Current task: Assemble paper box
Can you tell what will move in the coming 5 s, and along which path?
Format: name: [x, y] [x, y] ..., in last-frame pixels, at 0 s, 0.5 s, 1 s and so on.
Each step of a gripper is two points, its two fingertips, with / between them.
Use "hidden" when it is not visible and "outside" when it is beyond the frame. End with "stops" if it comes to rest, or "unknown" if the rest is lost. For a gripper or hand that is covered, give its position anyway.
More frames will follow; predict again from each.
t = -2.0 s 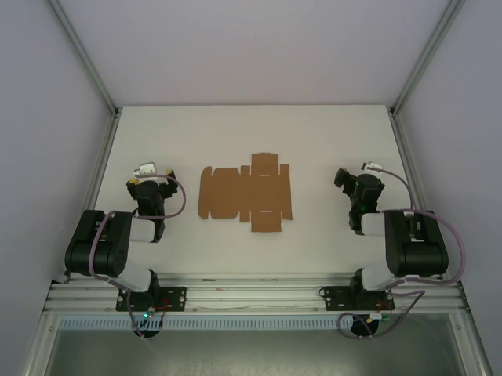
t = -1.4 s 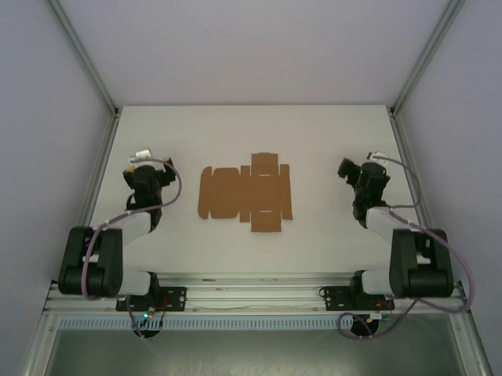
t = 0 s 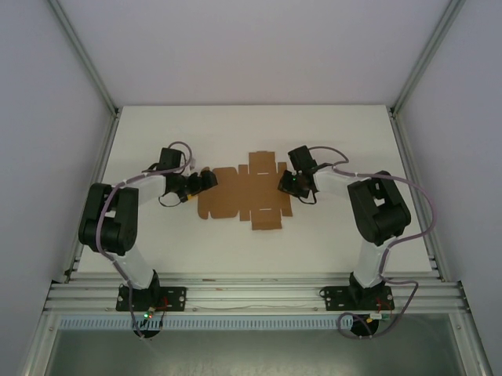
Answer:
brown cardboard box: [248, 191] [249, 189] [249, 182] [247, 154] [250, 144] [252, 149] [259, 164] [258, 184] [253, 206] [249, 204] [248, 207]
left gripper: [214, 179]/[209, 188] [223, 175]/[219, 181] [222, 173]/[218, 178] [220, 156]/[217, 161] [215, 153]/[212, 157] [210, 156]/[207, 162] [201, 162]/[198, 170] [208, 158]/[204, 169] [224, 148]/[220, 161] [241, 159]/[235, 171] [245, 167]/[238, 174]
right gripper: [280, 184]/[285, 190] [279, 184]/[284, 190] [285, 182]/[291, 189] [298, 163]/[307, 170] [298, 156]/[304, 161] [297, 156]/[301, 160] [295, 168]/[299, 172] [286, 179]/[289, 180] [271, 190]/[275, 187] [267, 190]/[271, 187] [267, 193]/[271, 190]

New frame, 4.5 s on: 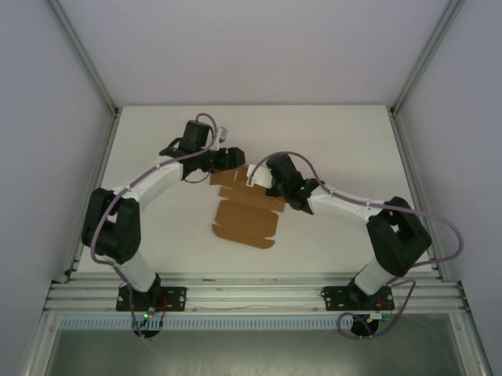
brown cardboard box: [249, 204] [248, 207] [248, 206] [250, 203] [248, 200] [246, 199] [245, 198] [244, 197] [244, 198] [255, 201] [261, 199]
left gripper: [241, 159]/[235, 171] [245, 167]/[238, 174] [242, 167]/[235, 174] [230, 167]/[224, 177] [212, 184]/[206, 193] [210, 179]/[206, 188] [218, 181]/[213, 189] [225, 182]/[220, 189] [227, 181]/[222, 188] [219, 177]/[214, 186] [211, 171]/[205, 182]
right gripper: [267, 190]/[271, 187] [267, 193]/[271, 190] [269, 194]/[273, 191] [272, 194]/[276, 191] [276, 193]/[280, 190] [277, 193]/[281, 190] [277, 194]/[281, 191] [278, 195]/[282, 192] [278, 196]/[282, 193] [276, 193]/[280, 189] [271, 189]/[275, 185]

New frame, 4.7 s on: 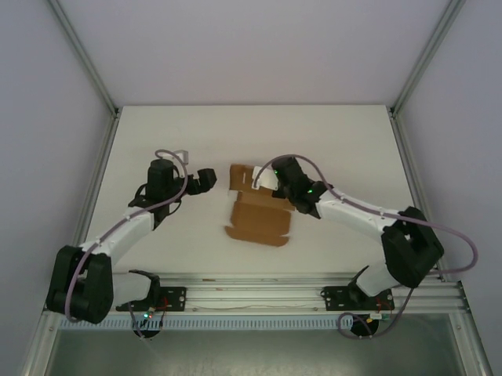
brown cardboard box: [261, 204] [261, 197] [260, 193] [262, 203] [262, 203] [261, 203] [260, 202] [259, 201] [258, 201] [263, 208] [266, 212]
left gripper: [213, 174]/[208, 185] [209, 168]/[203, 179] [235, 180]/[231, 186] [240, 184]/[236, 189] [243, 187]/[238, 192] [246, 190]/[241, 194] [245, 189]/[240, 193] [244, 187]/[240, 191] [244, 186]/[239, 191] [249, 193]/[244, 198] [252, 199]/[247, 204]
right gripper: [274, 190]/[278, 186] [269, 189]/[273, 184] [269, 187]/[273, 183] [269, 193]/[273, 188] [268, 196]/[272, 191] [267, 198]/[271, 193] [266, 196]/[270, 192] [265, 195]/[269, 190] [264, 194]/[267, 189] [265, 182]/[272, 186] [262, 177]/[270, 185]

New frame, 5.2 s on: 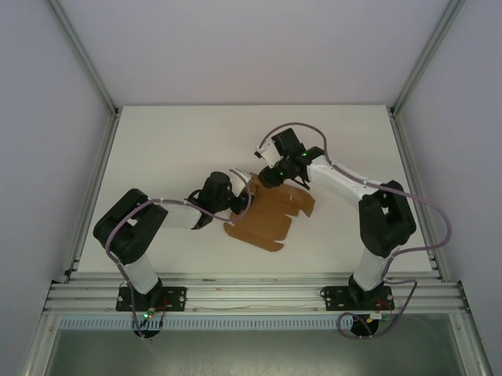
brown cardboard box: [266, 212] [265, 213] [262, 212] [259, 213] [258, 215] [257, 212] [255, 204] [254, 199] [254, 195] [254, 192] [255, 189]
left gripper: [252, 201]/[247, 205] [251, 199]/[247, 204] [252, 196]/[247, 201] [252, 197]/[247, 202] [251, 199]/[246, 204] [248, 195]/[243, 199] [244, 190]/[238, 193] [241, 186]/[235, 188] [240, 184]/[234, 185] [239, 181]/[233, 182] [238, 179]/[233, 180]
right gripper: [260, 179]/[267, 186] [260, 182]/[267, 188] [260, 181]/[266, 188] [259, 181]/[265, 187] [259, 182]/[264, 188] [262, 179]/[268, 186] [269, 177]/[276, 185] [272, 173]/[279, 183] [274, 169]/[279, 182] [275, 165]/[279, 181] [285, 172]/[288, 187]

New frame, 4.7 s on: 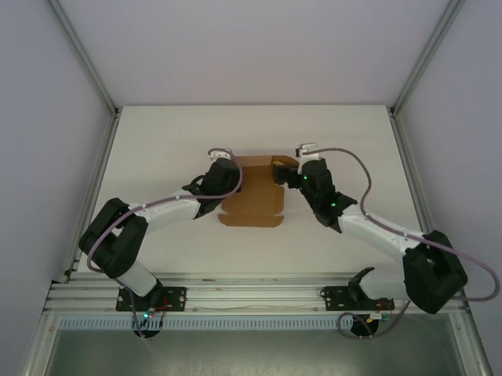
right gripper: [276, 163]/[279, 180] [291, 177]/[294, 191] [283, 177]/[286, 190] [270, 173]/[273, 186] [271, 178]/[278, 182] [273, 183]/[283, 177] [275, 188]/[289, 172] [287, 186]/[304, 172] [299, 185]/[320, 172] [277, 189]/[292, 171] [265, 171]/[282, 165]

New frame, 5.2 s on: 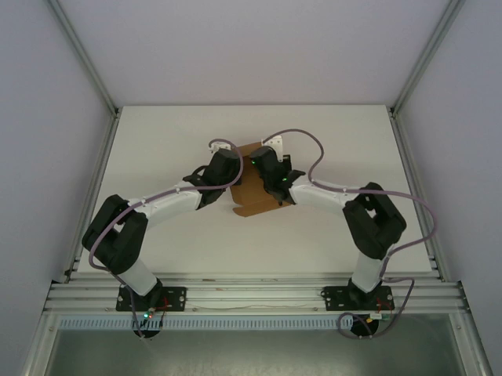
brown cardboard box: [257, 179] [258, 180] [258, 183] [252, 205] [248, 232] [245, 236] [246, 228] [249, 228] [249, 228] [244, 218] [237, 190]
left gripper: [239, 175]/[234, 175] [241, 174]/[235, 175] [242, 175]/[236, 176] [240, 191]/[235, 191] [233, 218]/[228, 217] [228, 226]/[224, 223] [231, 212]/[226, 209] [260, 198]/[248, 192] [218, 180]/[210, 186] [198, 172]/[192, 183] [195, 168]/[190, 179]
right gripper: [253, 162]/[285, 159] [261, 162]/[293, 159] [267, 167]/[282, 176] [293, 171]/[297, 188] [304, 184]/[307, 199] [304, 192]/[307, 206] [305, 192]/[308, 206] [293, 204]/[300, 215] [259, 209]/[265, 209] [247, 208]/[252, 205] [260, 199]/[264, 203]

